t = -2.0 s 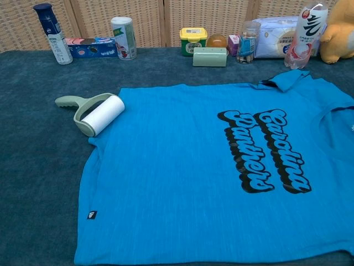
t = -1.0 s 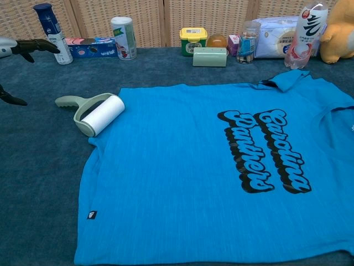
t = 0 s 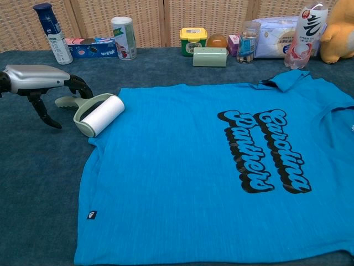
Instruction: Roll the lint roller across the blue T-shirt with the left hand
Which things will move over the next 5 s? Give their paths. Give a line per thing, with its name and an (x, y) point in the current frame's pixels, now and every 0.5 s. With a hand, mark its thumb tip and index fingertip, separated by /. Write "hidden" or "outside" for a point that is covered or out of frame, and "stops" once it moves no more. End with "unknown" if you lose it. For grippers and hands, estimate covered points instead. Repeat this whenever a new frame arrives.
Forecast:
green lint roller: (95, 112) (86, 114) (85, 110) (91, 106) (93, 105) (98, 93) (100, 79) (95, 90) (104, 96) (114, 102) (132, 106)
left robot hand: (61, 127)/(91, 98) (65, 126)/(82, 100) (71, 117)/(81, 97) (74, 108)/(85, 95) (77, 106)/(87, 93) (83, 92)/(92, 80) (86, 78)/(96, 65) (82, 88)/(90, 77) (92, 94)/(98, 83) (103, 102)/(107, 90) (121, 107)/(124, 94)

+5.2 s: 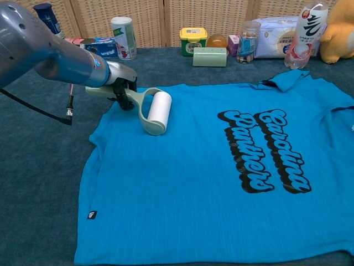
green lint roller: (141, 107) (164, 109) (188, 108) (212, 110) (224, 115) (207, 117) (173, 112) (135, 109) (115, 107) (107, 111) (98, 117)
left robot hand: (131, 109)/(133, 95) (154, 109)/(156, 96) (177, 107)/(179, 94) (199, 108)/(202, 95) (209, 115)/(213, 101) (191, 119)/(196, 104) (159, 114)/(164, 99) (121, 110)/(127, 96) (101, 104)/(107, 91) (87, 103)/(102, 77) (57, 101)/(80, 56)

